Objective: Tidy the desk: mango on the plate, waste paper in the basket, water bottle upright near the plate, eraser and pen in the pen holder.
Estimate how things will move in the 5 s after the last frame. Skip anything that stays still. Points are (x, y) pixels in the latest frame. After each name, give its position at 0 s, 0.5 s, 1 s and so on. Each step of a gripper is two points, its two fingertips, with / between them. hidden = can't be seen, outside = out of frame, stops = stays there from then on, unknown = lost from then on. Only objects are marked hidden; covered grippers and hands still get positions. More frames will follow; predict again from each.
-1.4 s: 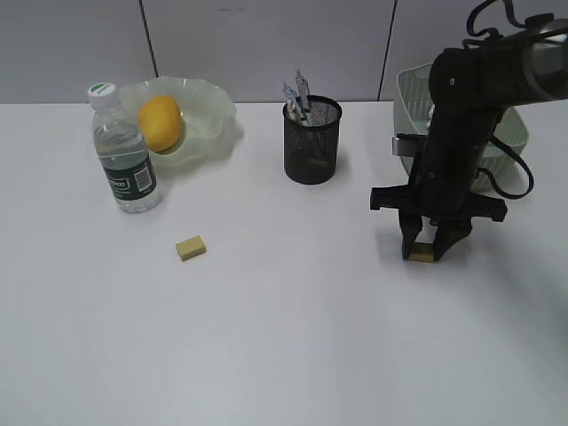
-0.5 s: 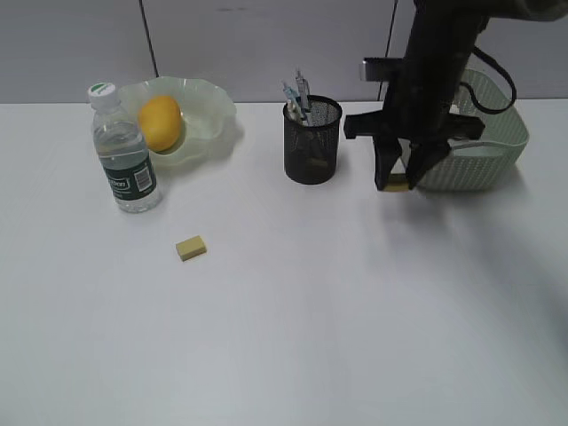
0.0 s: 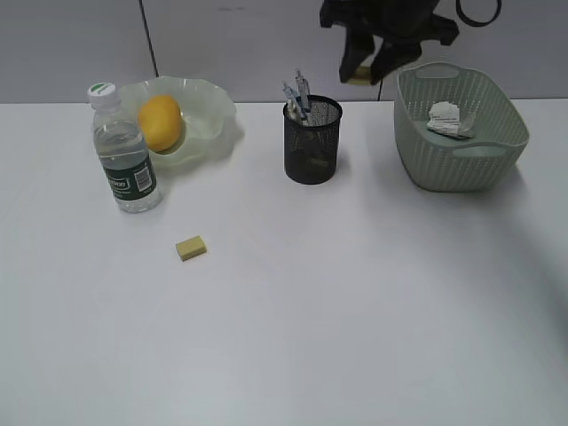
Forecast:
yellow eraser: (360, 76) (345, 80) (330, 84) (316, 114) (321, 141) (323, 154) stops
robot's right gripper: (342, 71)/(366, 74) (317, 74)/(338, 76) (313, 93)/(333, 95) (304, 86)/(334, 90) (300, 79)/(338, 83) (350, 33)/(387, 32) (501, 6)/(538, 6) (560, 17)/outside outside outside outside

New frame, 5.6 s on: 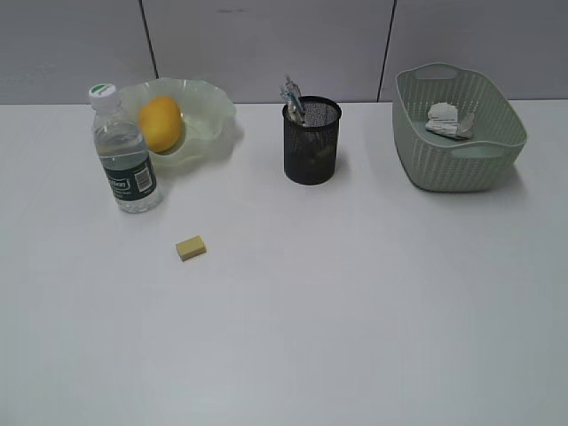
yellow eraser: (191, 248) (191, 248) (191, 248) (191, 248) (191, 248) (191, 248) (191, 248) (191, 248) (190, 248) (213, 195) (244, 124)
robot's left gripper: outside outside outside outside outside outside/(2, 203) (142, 203)/(157, 226) (190, 215)/(203, 235) (190, 236)/(199, 253) (191, 240)/(196, 249) (202, 217)/(208, 227)

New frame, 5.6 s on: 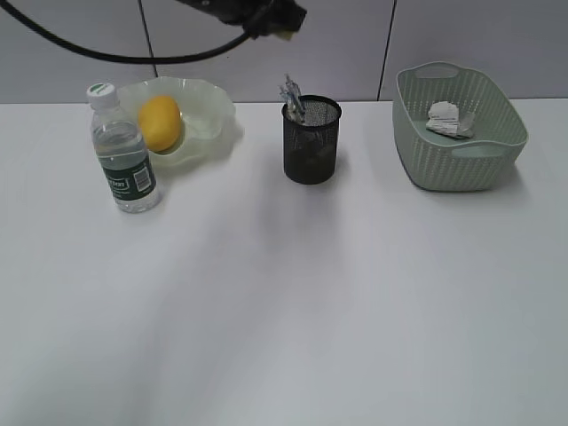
robot's left gripper: (284, 13)/(298, 19) (291, 19)/(305, 24) (309, 52)/(322, 55) (316, 87)/(328, 91) (316, 91)/(328, 96) (307, 85)/(336, 95) (315, 20)/(348, 26) (296, 19)/(333, 20) (73, 25)/(117, 26) outside/(7, 37) outside

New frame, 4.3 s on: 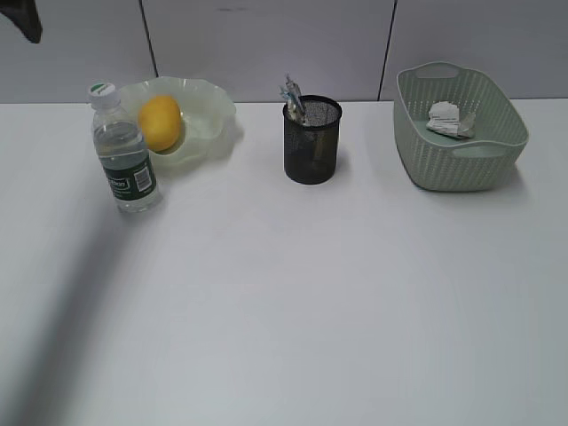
robot's left gripper: outside/(34, 33) outside outside outside stops

